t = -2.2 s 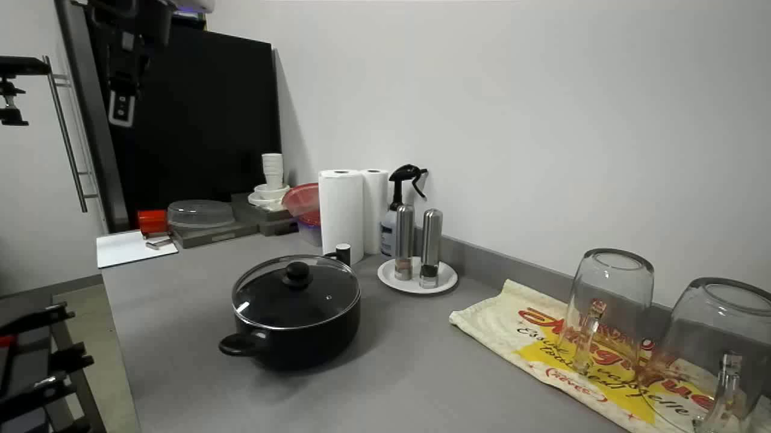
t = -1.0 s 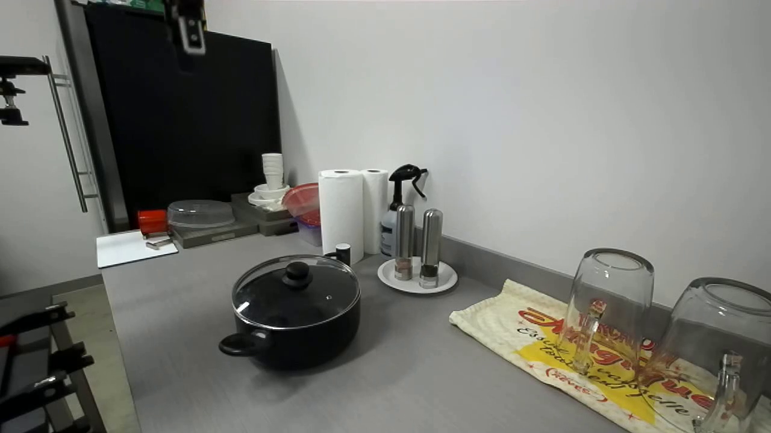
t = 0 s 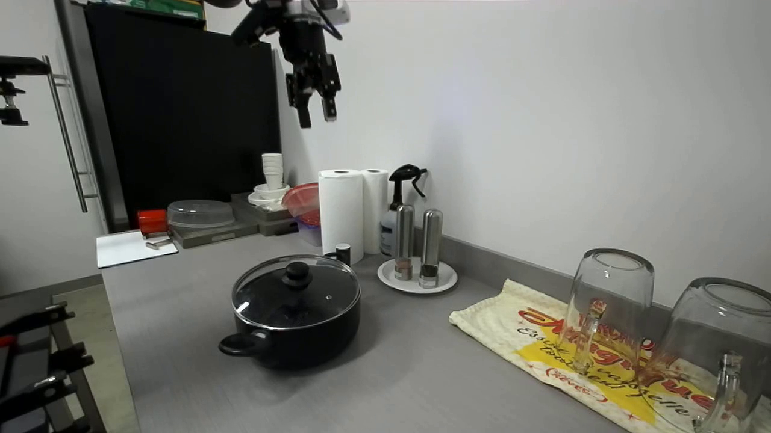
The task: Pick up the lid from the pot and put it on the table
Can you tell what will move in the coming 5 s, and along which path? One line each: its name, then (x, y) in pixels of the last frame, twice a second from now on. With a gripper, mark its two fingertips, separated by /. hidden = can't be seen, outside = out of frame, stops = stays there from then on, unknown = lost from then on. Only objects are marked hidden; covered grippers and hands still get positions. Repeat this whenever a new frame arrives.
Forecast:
gripper: (333, 122)/(309, 129) (328, 206)/(305, 205) (305, 256)/(284, 249) (291, 254)/(274, 244) (287, 263)/(270, 252) (295, 264)/(280, 254) (301, 265)/(286, 255) (301, 270)/(287, 260) (302, 274)/(288, 263) (301, 278)/(290, 269) (299, 277)/(292, 271)

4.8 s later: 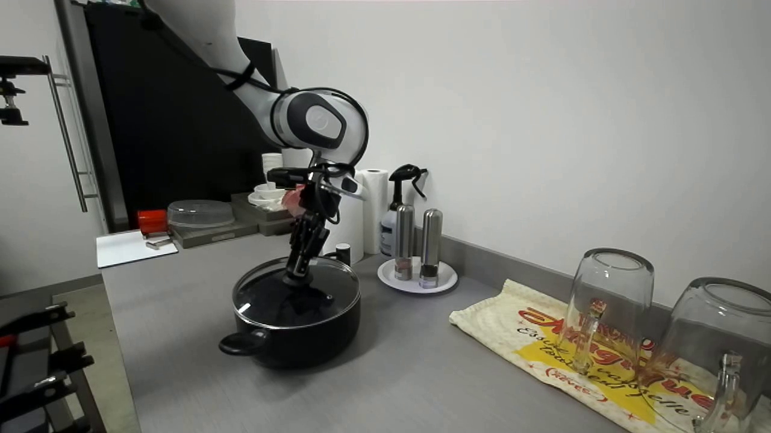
glass pot lid with black knob: (296, 291) (306, 277) (316, 263) (300, 205) (284, 148) (269, 134) (261, 189) (253, 225) (247, 244) (241, 256) (234, 268)
gripper: (299, 277)/(292, 271) (299, 277)/(292, 271) (316, 247)/(308, 243) (323, 165)/(311, 168) (295, 102)/(282, 110) (272, 115)/(259, 122) (269, 173)/(256, 178) (252, 223)/(238, 227) (249, 240)/(235, 245) (251, 237)/(239, 240) (238, 257)/(226, 259)

